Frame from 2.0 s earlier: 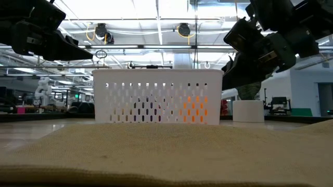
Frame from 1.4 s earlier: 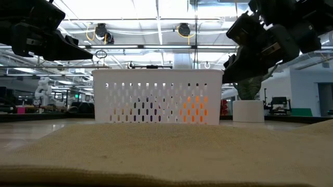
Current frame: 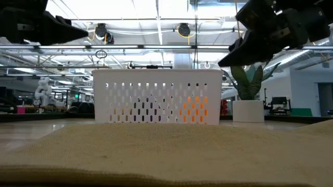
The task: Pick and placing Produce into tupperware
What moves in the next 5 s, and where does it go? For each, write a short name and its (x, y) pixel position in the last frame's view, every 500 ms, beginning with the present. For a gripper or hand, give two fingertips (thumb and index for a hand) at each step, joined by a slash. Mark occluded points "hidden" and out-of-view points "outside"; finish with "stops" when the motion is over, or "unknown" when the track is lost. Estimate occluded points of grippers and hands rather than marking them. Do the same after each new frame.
robot's left gripper: (88, 34)/(87, 34) (79, 28)/(79, 28) (79, 28)/(79, 28) (79, 29)/(78, 28) (79, 29)/(79, 29) (69, 26)/(68, 26) (81, 16)/(81, 16) (70, 14)/(70, 14) (75, 24)/(75, 24) (79, 41)/(79, 41) (78, 55)/(78, 55)
robot's right gripper: (217, 63)/(217, 63) (226, 32)/(226, 32) (249, 23)/(249, 23) (263, 10)/(263, 10) (262, 27)/(262, 27) (262, 34)/(262, 34) (262, 34)/(262, 34) (262, 35)/(262, 35) (255, 39)/(255, 39) (252, 46)/(252, 46) (252, 53)/(252, 53)

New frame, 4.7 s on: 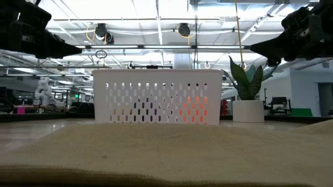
robot's left gripper: (80, 51)/(80, 51) (76, 53)/(76, 53) (71, 48)/(71, 48) stops
robot's right gripper: (251, 48)/(251, 48) (255, 54)/(255, 54) (258, 52)/(258, 52) (258, 50)/(258, 50) (258, 45)/(258, 45) stops

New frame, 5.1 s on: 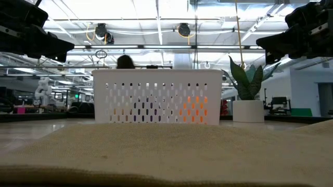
pink cup: (21, 111) (21, 111) (23, 109) (26, 107) (37, 105) (54, 101) (72, 98) (80, 102) (80, 106) (77, 107) (72, 108)
person's hand: outside (44, 106)/(41, 108) (38, 105)/(35, 106) (32, 104)/(29, 104) (38, 101)/(35, 102) (56, 98)/(53, 98) (73, 94)/(70, 95) (82, 98)/(79, 99) (81, 103)/(78, 103) (78, 103)/(75, 104) (74, 104)/(71, 105)

